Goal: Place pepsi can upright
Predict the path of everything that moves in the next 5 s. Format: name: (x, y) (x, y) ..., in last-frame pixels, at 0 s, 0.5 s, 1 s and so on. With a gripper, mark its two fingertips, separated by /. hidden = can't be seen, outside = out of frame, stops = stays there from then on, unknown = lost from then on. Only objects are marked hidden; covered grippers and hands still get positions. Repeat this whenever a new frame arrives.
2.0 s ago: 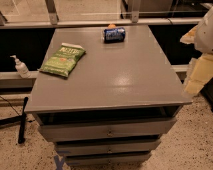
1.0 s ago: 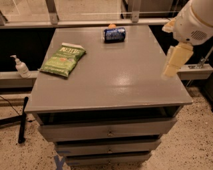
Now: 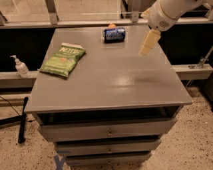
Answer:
robot gripper with yellow fingers: (141, 55)/(141, 15) (136, 53)/(137, 15) (135, 53)/(137, 16) (125, 52)/(130, 18) (116, 50)/(122, 20) (110, 47)/(118, 19) (108, 47)/(116, 20) (107, 48)/(114, 22) (106, 48)/(112, 23) (107, 41)/(109, 27) (107, 39)/(108, 29)

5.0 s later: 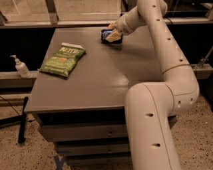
blue Pepsi can: (112, 36) (113, 35) (118, 32) (120, 39) (121, 49) (119, 61) (116, 72) (116, 72) (116, 73) (115, 70) (115, 68)
robot gripper with yellow fingers: (107, 39)/(108, 29) (109, 38)/(110, 28) (114, 37)/(113, 26) (117, 43)/(114, 32) (118, 53)/(115, 42) (116, 64)/(113, 53) (113, 76)/(111, 64) (113, 77)/(111, 64) (113, 77)/(111, 65) (113, 75)/(110, 62) (117, 80)/(111, 56)

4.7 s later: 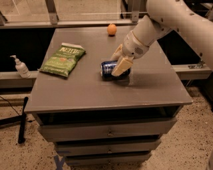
blue Pepsi can: (115, 69) (115, 67) (115, 66) (113, 66) (112, 67) (112, 69) (114, 69) (116, 64) (120, 60) (123, 56) (127, 56)
robot gripper with yellow fingers: (113, 74)/(110, 61) (118, 83)/(111, 53) (117, 87)/(109, 52) (112, 89)/(106, 55) (108, 89)/(105, 56) (107, 84)/(105, 61) (108, 78)/(107, 63) (110, 73)/(110, 58) (113, 67)/(114, 51) (116, 62)/(118, 44) (120, 61)/(123, 43)

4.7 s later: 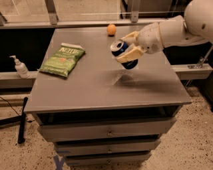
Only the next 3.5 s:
blue Pepsi can: (124, 54) (129, 56) (133, 58) (135, 59) stops
robot gripper with yellow fingers: (117, 60)/(119, 41) (122, 61)/(125, 43) (126, 62)/(130, 45) (129, 63)/(134, 47) (129, 63)/(134, 48) (129, 63)/(135, 49) (133, 70)/(139, 47) (137, 77)/(143, 45)

